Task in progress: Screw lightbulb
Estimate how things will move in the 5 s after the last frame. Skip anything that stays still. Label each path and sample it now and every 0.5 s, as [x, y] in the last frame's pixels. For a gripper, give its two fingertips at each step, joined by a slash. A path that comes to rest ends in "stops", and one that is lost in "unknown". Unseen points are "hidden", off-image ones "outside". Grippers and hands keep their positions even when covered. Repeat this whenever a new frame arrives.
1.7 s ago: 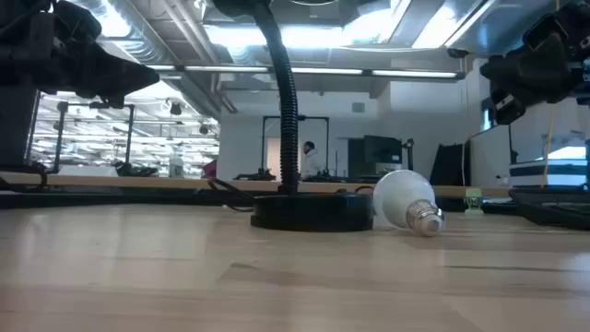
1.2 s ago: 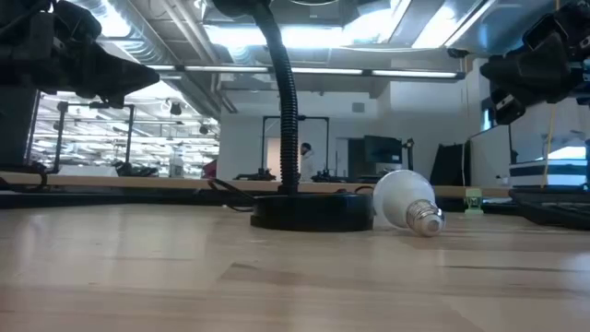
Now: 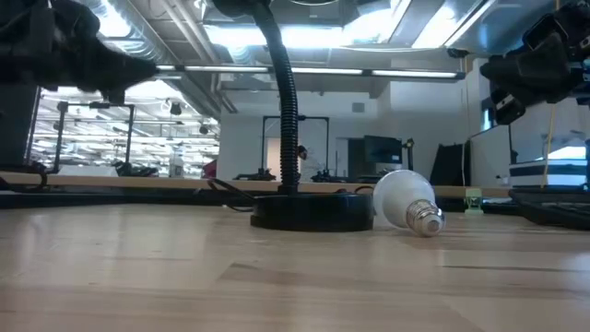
left gripper: [158, 67]/[154, 72] [152, 22]/[147, 27] outside outside [310, 93]/[302, 100] [319, 164]/[311, 167] [310, 190]/[301, 190] [304, 192]/[295, 192] [336, 154]/[324, 162] [388, 147]/[369, 159] [410, 162]/[387, 175]
right gripper: [480, 69]/[483, 73] [476, 45]/[479, 49] [481, 37]/[484, 41] [494, 41]/[497, 45] [485, 68]/[488, 73] [475, 110]/[479, 114] [472, 143]/[475, 146] [464, 160]/[468, 162] [462, 170]/[466, 173] [460, 185]/[464, 186] [450, 198]/[449, 193]

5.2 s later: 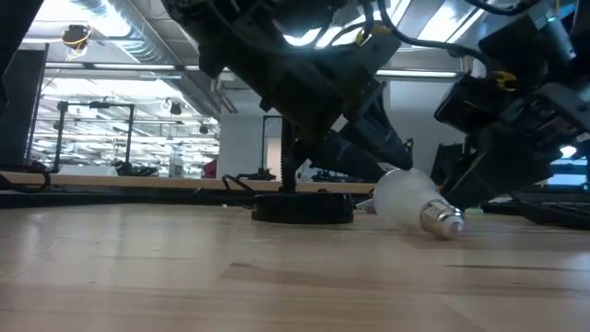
white light bulb: [414, 203] [418, 203] [422, 203] [420, 203] [417, 203] [425, 203] [439, 205] [436, 205] [436, 178] [446, 93] [450, 27]
left gripper: [409, 166]/[385, 180] [409, 166]/[385, 181] [405, 164]/[383, 182] [393, 164]/[377, 178] [385, 177]/[371, 178] [395, 202]/[370, 190] [419, 172]/[388, 183] [435, 201]/[399, 194] [434, 167]/[396, 172] [441, 77]/[402, 102] [451, 5]/[409, 50]
right gripper: [444, 202]/[440, 193] [447, 202]/[426, 179] [455, 202]/[423, 174] [460, 201]/[433, 181] [445, 192]/[434, 181] [435, 183]/[420, 167] [446, 184]/[427, 167] [449, 186]/[430, 169] [485, 177]/[451, 151] [484, 142]/[470, 116] [460, 89]/[481, 79]

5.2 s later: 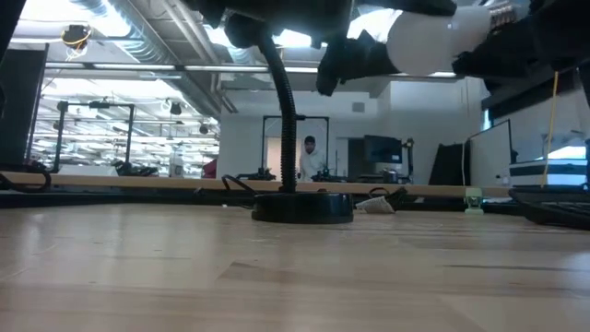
white light bulb: [444, 35] [426, 61] [412, 102] [422, 154] [447, 167] [437, 183] [424, 189] [411, 195] [400, 200] stops
left gripper: [454, 10]/[408, 59] [454, 48]/[406, 89] [434, 98]/[388, 122] [451, 151]/[402, 163] [479, 172]/[424, 183] [472, 174]/[416, 185] [450, 181]/[396, 190] [429, 187]/[377, 195] [411, 195]/[362, 199] [408, 204]/[363, 202] [405, 214]/[365, 205]
right gripper: [454, 65]/[481, 69] [453, 18]/[457, 45] [422, 27]/[449, 45] [477, 148]/[483, 106] [472, 153]/[476, 125] [459, 139]/[464, 152] [445, 149]/[456, 145] [431, 159]/[449, 138] [420, 169]/[441, 133] [420, 180]/[435, 141] [420, 191]/[428, 148]

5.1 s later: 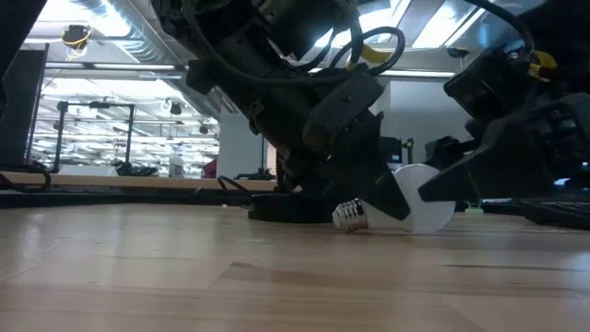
white light bulb: [400, 200] [401, 195] [406, 182] [431, 86] [419, 30] [406, 23] [399, 15] [393, 8] hidden hidden hidden
left gripper: [405, 216]/[365, 206] [397, 197]/[360, 196] [371, 159]/[344, 174] [269, 20]/[249, 37] outside outside outside [260, 15]/[251, 31] stops
right gripper: [419, 193]/[427, 149] [418, 190]/[425, 144] [423, 175]/[428, 131] [442, 73]/[447, 53] [427, 19]/[454, 37] [398, 24]/[429, 30] [397, 13]/[427, 21] [395, 2]/[425, 13] outside outside outside

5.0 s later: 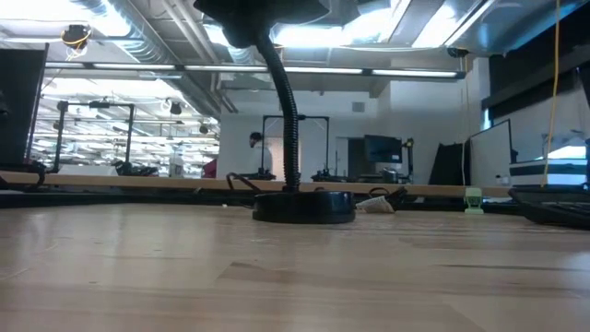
black gooseneck desk lamp: [290, 110] [289, 110] [288, 110] [286, 109] [284, 109] [282, 108] [278, 106] [275, 104] [275, 101] [279, 101] [281, 106]
left gripper: [256, 16]/[247, 31] [256, 16]/[247, 31] [256, 16]/[247, 31] [254, 10]/[245, 26] [252, 4]/[243, 20] [251, 0]/[242, 17] outside outside outside outside outside

